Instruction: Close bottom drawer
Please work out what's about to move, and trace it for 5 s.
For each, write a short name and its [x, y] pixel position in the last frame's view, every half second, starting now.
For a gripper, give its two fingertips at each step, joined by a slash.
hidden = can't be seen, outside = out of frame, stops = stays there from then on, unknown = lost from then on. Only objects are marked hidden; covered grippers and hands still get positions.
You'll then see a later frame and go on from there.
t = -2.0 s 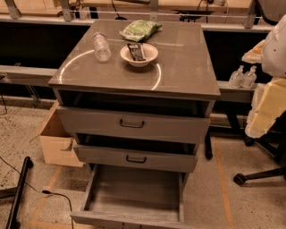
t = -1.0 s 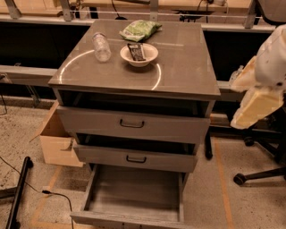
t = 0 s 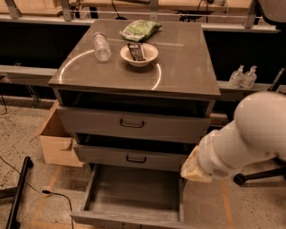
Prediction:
white gripper with yellow fingers: [182, 171]/[182, 176] [180, 181]/[179, 185] [179, 183]/[178, 187] [177, 202]/[176, 206] [173, 206]/[171, 209] [169, 207]/[167, 210] [167, 208]/[165, 212] [160, 214]/[159, 218] [157, 220]/[156, 223] [157, 225]/[155, 227] [156, 227]/[154, 227]

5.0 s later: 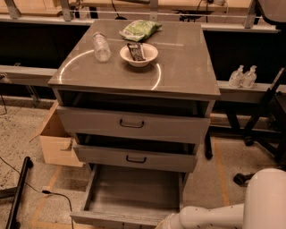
grey drawer with black handle: [134, 198] [134, 198] [134, 196] [134, 192] [135, 187] [135, 182] [136, 177] [137, 172] [137, 169] stops
white gripper with yellow fingers: [156, 227]/[154, 227] [155, 227]/[153, 227] [159, 224]/[156, 227] [158, 218]/[155, 222] [157, 209]/[154, 214] [156, 202]/[153, 206] [156, 195]/[153, 199] [159, 188]/[156, 192] [161, 183]/[158, 187] [161, 186]/[158, 190] [162, 189]/[158, 193]

